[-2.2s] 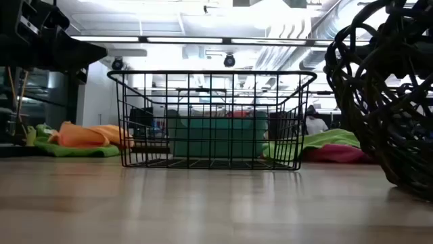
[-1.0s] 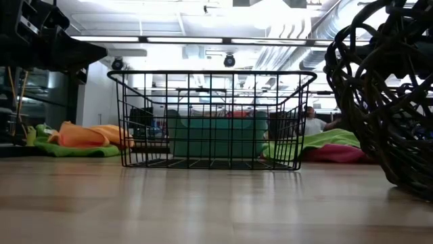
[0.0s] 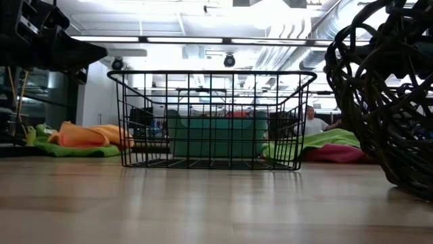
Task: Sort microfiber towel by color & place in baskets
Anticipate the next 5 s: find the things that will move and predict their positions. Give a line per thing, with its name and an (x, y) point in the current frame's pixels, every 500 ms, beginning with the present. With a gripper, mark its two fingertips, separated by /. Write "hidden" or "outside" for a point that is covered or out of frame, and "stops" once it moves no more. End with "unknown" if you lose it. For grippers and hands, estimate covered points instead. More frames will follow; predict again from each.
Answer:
robot's right gripper: (344, 56)/(344, 56) (344, 56)/(344, 56) (344, 56)/(344, 56) (344, 56)/(344, 56) (344, 56)/(344, 56) (344, 56)/(344, 56) (344, 56)/(344, 56) (344, 56)/(344, 56) (344, 56)/(344, 56) (338, 41)/(338, 41) (328, 65)/(331, 68)

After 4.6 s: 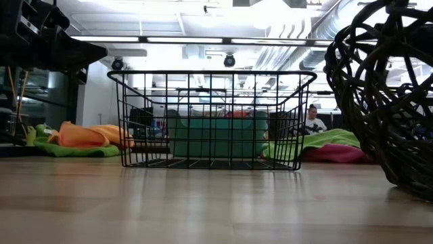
green towel: (313, 143) (313, 143) (313, 143) (313, 142) (308, 126) (280, 60) (239, 91) (233, 113) (229, 108) (215, 131) (215, 131)
robot's left gripper: (105, 53)/(105, 53) (106, 53)/(106, 53) (105, 53)/(105, 53) (106, 53)/(106, 53) (105, 53)/(105, 53) (105, 53)/(105, 53) (105, 53)/(105, 53) (105, 53)/(105, 53) (105, 53)/(105, 53) (105, 53)/(105, 53) (107, 24)/(107, 24)
robot's right gripper: (345, 41)/(345, 41) (332, 88)/(338, 92) (333, 125)/(354, 126) (339, 139)/(359, 138) (325, 102)/(326, 102) outside (235, 45)/(235, 45) (229, 87)/(230, 88) (206, 51)/(214, 73) (227, 90)/(244, 102) (241, 48)/(254, 63)

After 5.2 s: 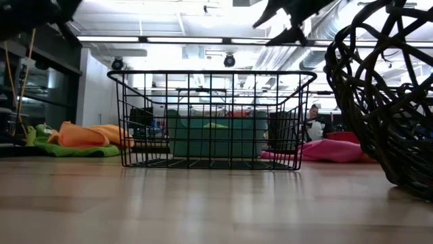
green towel: (76, 148) (76, 148) (76, 148) (76, 148) (76, 148) (76, 148) (83, 142) (103, 90) (131, 53) (229, 42) (229, 71)
orange towel: (91, 136) (91, 136) (91, 136) (91, 136) (91, 136) (91, 136) (91, 130) (70, 133) (49, 144) stops
robot's left gripper: outside (144, 40)/(145, 37) (105, 116)/(111, 116) (104, 143)/(110, 148) (101, 149)/(104, 153) (98, 154)/(99, 159) (100, 148)/(100, 148) (113, 46)/(113, 46) outside outside (218, 50)/(218, 50)
robot's right gripper: (255, 28)/(266, 45) (262, 23)/(274, 40) (266, 32)/(280, 47) (266, 32)/(280, 48) (266, 32)/(280, 48) (266, 32)/(280, 48) (266, 31)/(280, 47) (266, 31)/(279, 47) (265, 19)/(277, 38) outside/(287, 14) outside/(290, 12)

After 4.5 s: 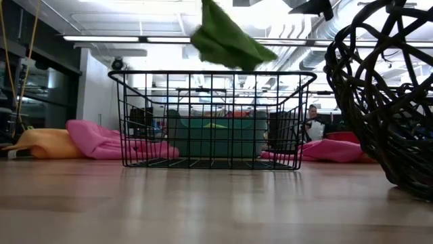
green towel: (229, 42) (229, 71) (230, 101) (221, 118) (223, 115) (236, 119) stops
orange towel: hidden hidden hidden hidden hidden hidden hidden hidden hidden (4, 167) (32, 70)
robot's left gripper: outside (218, 50)/(218, 50) (230, 84)/(230, 84) (202, 105)/(203, 104) (198, 85)/(206, 82) (199, 30)/(198, 8) outside outside outside outside outside
robot's right gripper: outside/(287, 14) outside/(290, 12) outside/(290, 12) outside/(289, 12) outside/(289, 13) outside/(289, 15) outside outside outside outside outside

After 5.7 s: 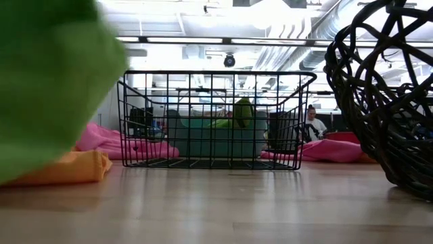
green towel: (50, 83) (166, 25) (191, 61) (233, 86) (214, 95) (214, 99) (221, 102) (225, 107) (215, 121) stops
robot's left gripper: outside outside (203, 4)/(203, 4) (216, 42)/(216, 42) (199, 62)/(199, 62) (213, 56)/(213, 56) (240, 63)/(240, 63) (213, 87)/(213, 87) (197, 128)/(199, 128) (198, 99)/(208, 95) (201, 54)/(210, 41)
robot's right gripper: outside outside outside outside outside outside outside outside outside outside/(314, 10) (320, 93)/(344, 99)

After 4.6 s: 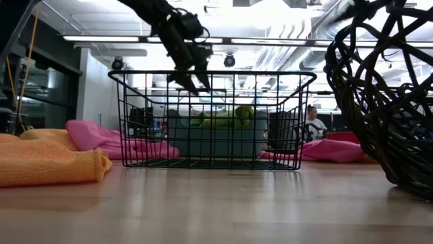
pink towel: (319, 152) (319, 152) (319, 152) (320, 150) (312, 103) (243, 51) (215, 63) (222, 97) (220, 118) (223, 135) (223, 141)
robot's left gripper: (198, 93)/(208, 88) (198, 43)/(206, 28) (171, 13)/outside (173, 12)/outside outside outside outside outside outside (178, 2)/outside (97, 98)/(107, 98)
robot's right gripper: (306, 11)/(323, 27) (323, 109)/(346, 115) (323, 136)/(348, 141) (338, 143)/(344, 143) (319, 68)/(319, 68) outside (230, 12)/(230, 12) (226, 3)/(226, 3) (237, 55)/(238, 64) (237, 33)/(244, 52) (260, 32)/(268, 47)

